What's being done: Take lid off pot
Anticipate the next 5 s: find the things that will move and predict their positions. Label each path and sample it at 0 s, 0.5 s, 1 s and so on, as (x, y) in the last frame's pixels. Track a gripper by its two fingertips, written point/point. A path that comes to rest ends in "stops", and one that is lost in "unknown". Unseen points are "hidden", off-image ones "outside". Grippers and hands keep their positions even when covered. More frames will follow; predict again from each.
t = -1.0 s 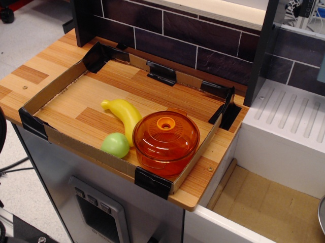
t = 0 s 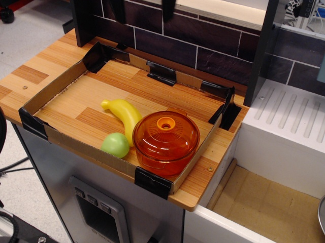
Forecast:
orange transparent lid: (166, 135) (166, 135) (166, 135) (166, 135) (166, 135) (165, 135) (162, 138) (167, 105) (171, 56) (158, 60) (154, 67)
black robot gripper: (120, 23)/(167, 21) (133, 60)/(181, 61) (131, 95)/(177, 99) (137, 113)/(182, 119) (139, 124)/(183, 130) (145, 129)/(179, 135) (149, 133)/(172, 137) (152, 99)/(177, 101) (156, 49)/(180, 48) (145, 54)/(167, 53) (145, 62)/(163, 61)

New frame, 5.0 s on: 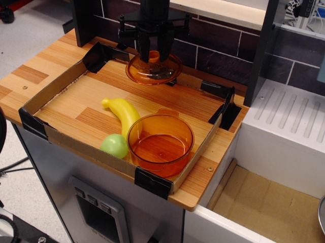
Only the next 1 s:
orange transparent lid: (154, 67) (152, 73) (152, 79)
black robot gripper: (145, 62)/(163, 61) (143, 68)/(162, 67) (143, 75)/(162, 74)

